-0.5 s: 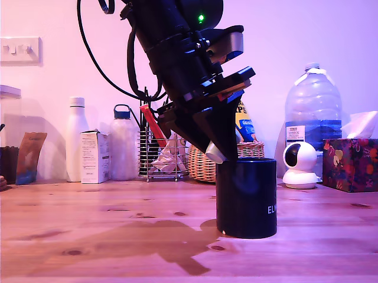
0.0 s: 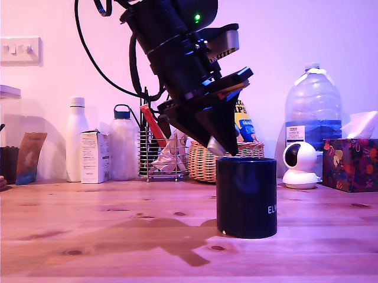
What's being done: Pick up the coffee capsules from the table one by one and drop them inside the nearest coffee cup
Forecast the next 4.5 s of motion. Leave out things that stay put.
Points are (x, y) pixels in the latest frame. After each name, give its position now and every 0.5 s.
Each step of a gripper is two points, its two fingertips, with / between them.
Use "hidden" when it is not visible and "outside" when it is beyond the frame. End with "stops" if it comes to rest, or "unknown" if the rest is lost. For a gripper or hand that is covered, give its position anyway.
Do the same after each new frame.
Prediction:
white coffee capsule: (220, 144) (226, 135) (231, 127) (241, 111) (244, 137) (242, 136) hidden hidden hidden hidden
gripper: (223, 155)/(235, 154) (228, 148)/(239, 147) (235, 135)/(247, 133) (243, 109)/(255, 105) (245, 148)/(257, 147) (243, 149)/(255, 148) (232, 148)/(264, 147) (236, 84)/(246, 81) (207, 70)/(208, 70) (132, 73)/(132, 73)

